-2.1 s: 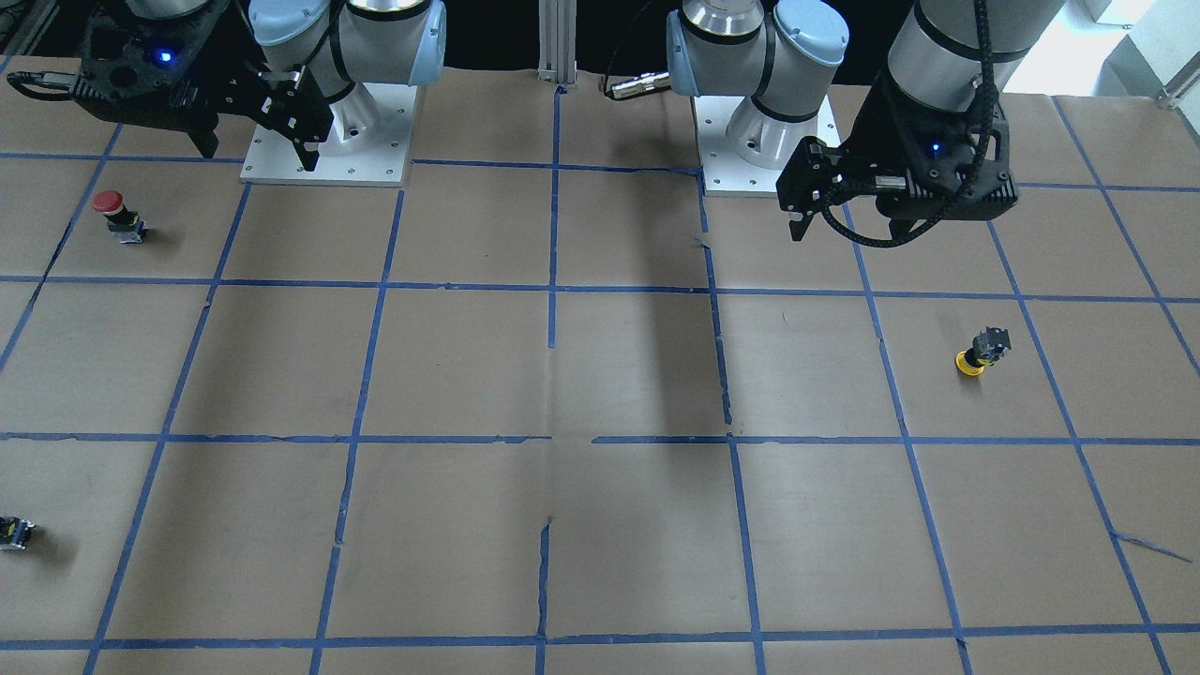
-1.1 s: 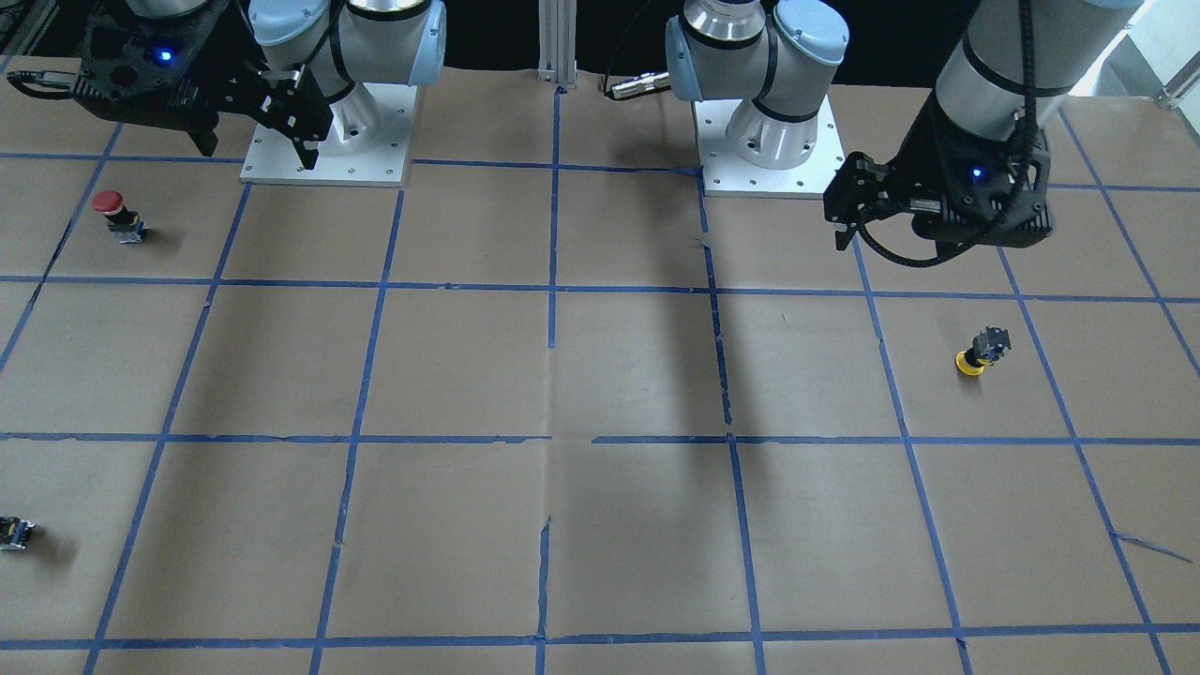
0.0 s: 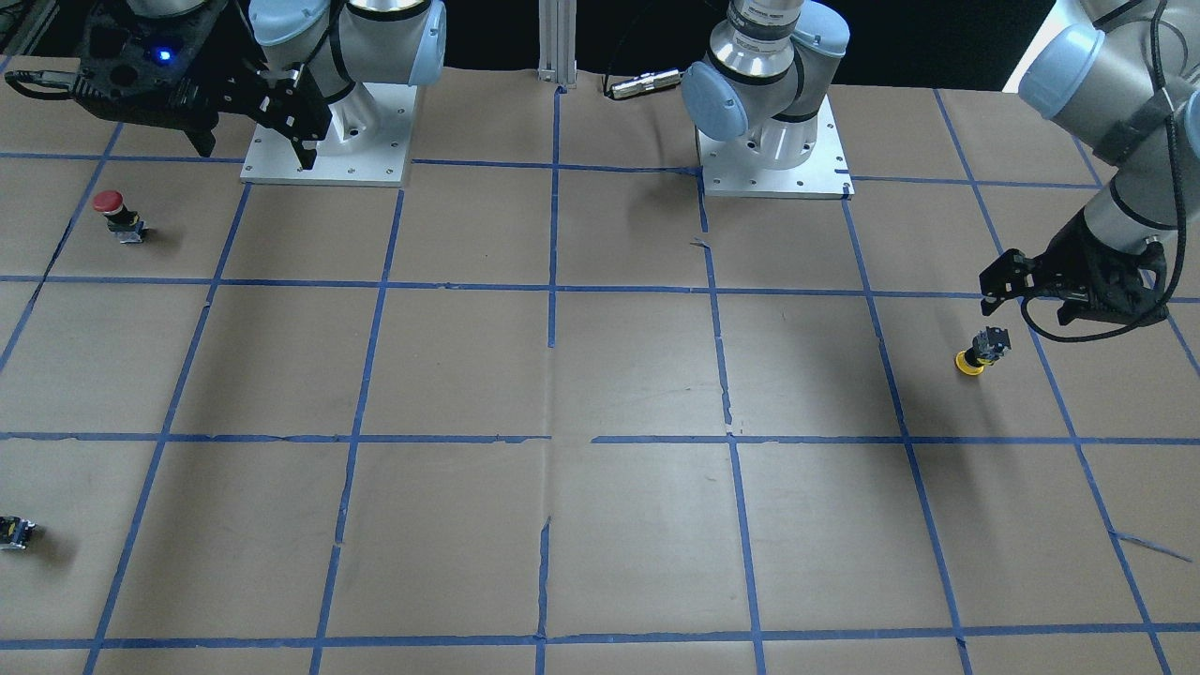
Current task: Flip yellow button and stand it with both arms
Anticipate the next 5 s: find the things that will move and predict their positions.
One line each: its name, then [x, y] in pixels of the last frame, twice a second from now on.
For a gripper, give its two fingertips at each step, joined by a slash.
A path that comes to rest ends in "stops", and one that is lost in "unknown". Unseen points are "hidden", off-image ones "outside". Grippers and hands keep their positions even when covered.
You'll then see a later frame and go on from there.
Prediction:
yellow push button: [982, 351] [982, 351] [982, 351] [982, 351] [953, 337] [923, 323] [892, 309] [736, 256] [620, 202] [560, 152] [499, 102]
robot's left gripper: [1055, 320]/[985, 310] [1039, 344]/[976, 330] [1018, 345]/[958, 330] [1021, 352]/[965, 339] [999, 350]/[967, 343] [993, 339]/[971, 334] [923, 307]/[901, 300] [758, 257]/[740, 248] [601, 183]/[589, 167] [519, 115]/[508, 94] [506, 100]/[498, 81]
robot's right gripper: [307, 163]/[214, 151] [307, 163]/[215, 150] [310, 164]/[218, 152] [311, 164]/[220, 152] [311, 163]/[219, 152] [310, 165]/[218, 153] [325, 171]/[243, 150] [357, 174]/[309, 140] [362, 161]/[343, 118] [400, 164]/[399, 114] [385, 157]/[399, 94]

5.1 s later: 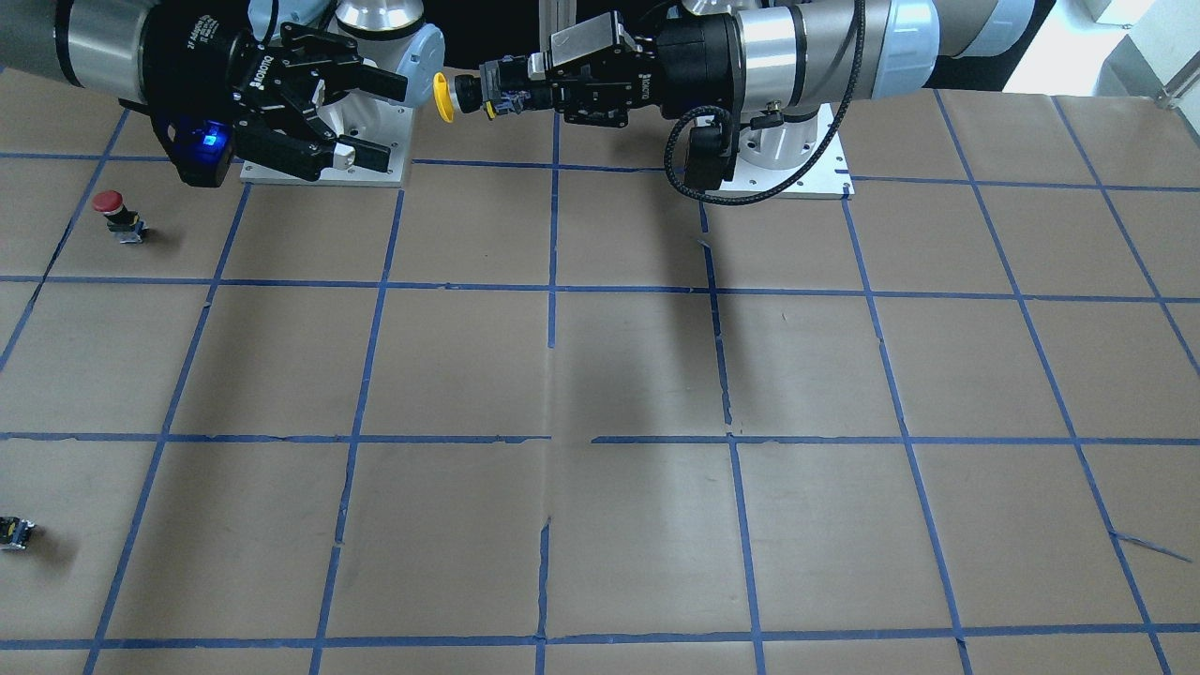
yellow push button: [482, 88] [478, 76] [480, 76] [482, 77] [482, 77] [482, 77] [482, 76] [482, 74] [471, 77] [457, 82] [418, 97]
robot's left gripper: [505, 97]/[497, 79] [502, 83]/[494, 61] [502, 87]/[496, 62] [504, 88]/[497, 63] [504, 87]/[497, 63] [504, 87]/[497, 63] [504, 87]/[497, 63] [504, 87]/[497, 63] [505, 90]/[497, 62] [528, 106]/[513, 45] [599, 172]/[593, 127]
robot's right gripper: [390, 156]/[406, 91] [414, 147]/[431, 78] [429, 122]/[445, 53] [436, 114]/[450, 44] [443, 104]/[455, 33] [450, 97]/[460, 35] [457, 89]/[465, 41] [462, 81]/[467, 49] [460, 80]/[465, 47] [454, 82]/[459, 49] [402, 102]/[404, 74]

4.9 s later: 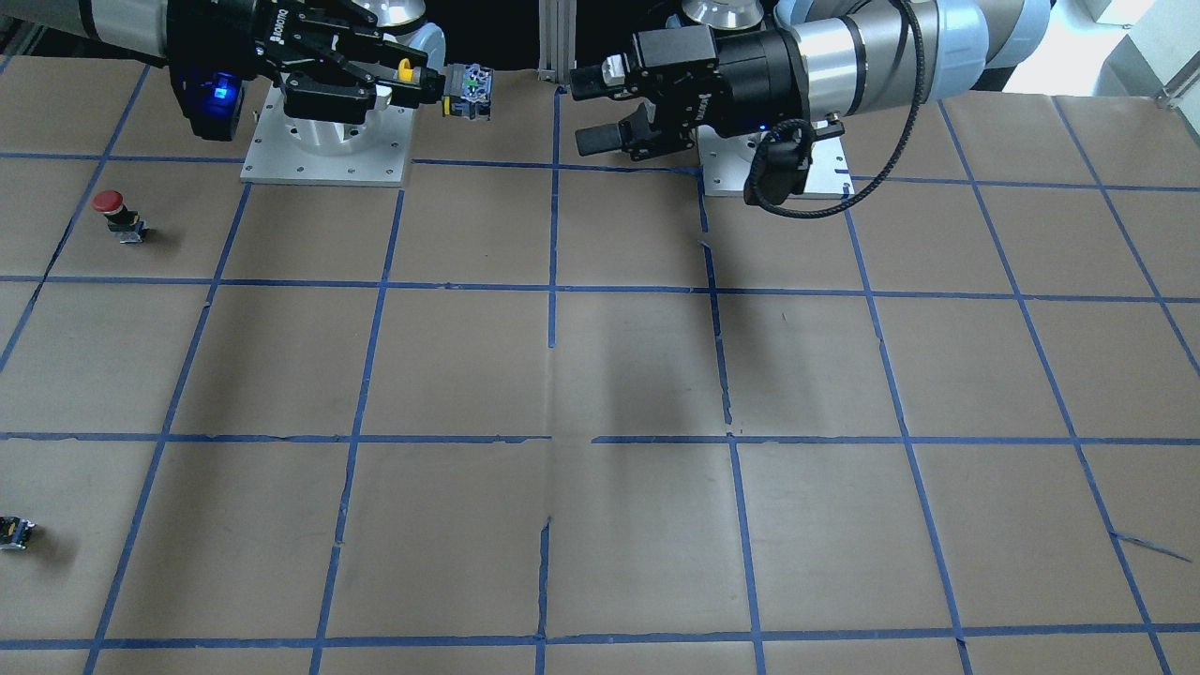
yellow push button: [446, 86] [346, 126] [245, 166] [168, 210] [115, 259] [62, 308] [38, 346] [54, 361] [59, 366] stops
robot's left gripper: [573, 142]/[567, 90] [659, 254]/[638, 234] [701, 322]/[650, 323] [774, 308]/[689, 317] [875, 242]/[788, 249] [890, 235]/[807, 243] [884, 245]/[797, 250] [875, 251]/[789, 257] stops
robot's right gripper: [423, 96]/[425, 67] [348, 125]/[343, 103] [251, 157]/[226, 146] [170, 216]/[134, 211] [106, 263]/[69, 260] [69, 301]/[32, 301] [42, 346]/[5, 346] [59, 356]/[25, 358] [65, 361]/[32, 363] stops

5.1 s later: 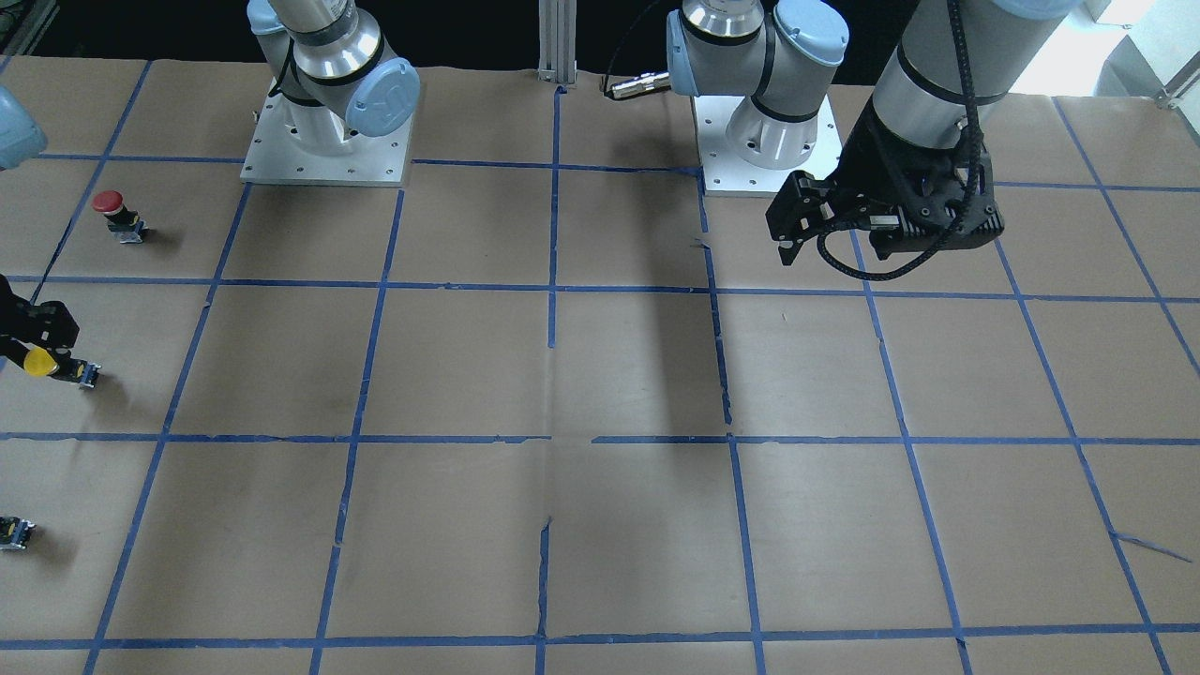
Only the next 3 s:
robot's left gripper: [873, 253]/[787, 258] [873, 253]/[787, 259] [874, 253]/[788, 258] [878, 252]/[792, 258] [887, 257]/[799, 260] [899, 268]/[810, 272] [923, 267]/[830, 274]
robot's right gripper: [68, 361]/[34, 364] [75, 358]/[21, 362] [71, 343]/[5, 347] [77, 282]/[5, 277] [201, 223]/[119, 217] [289, 182]/[199, 175] [318, 189]/[227, 182]

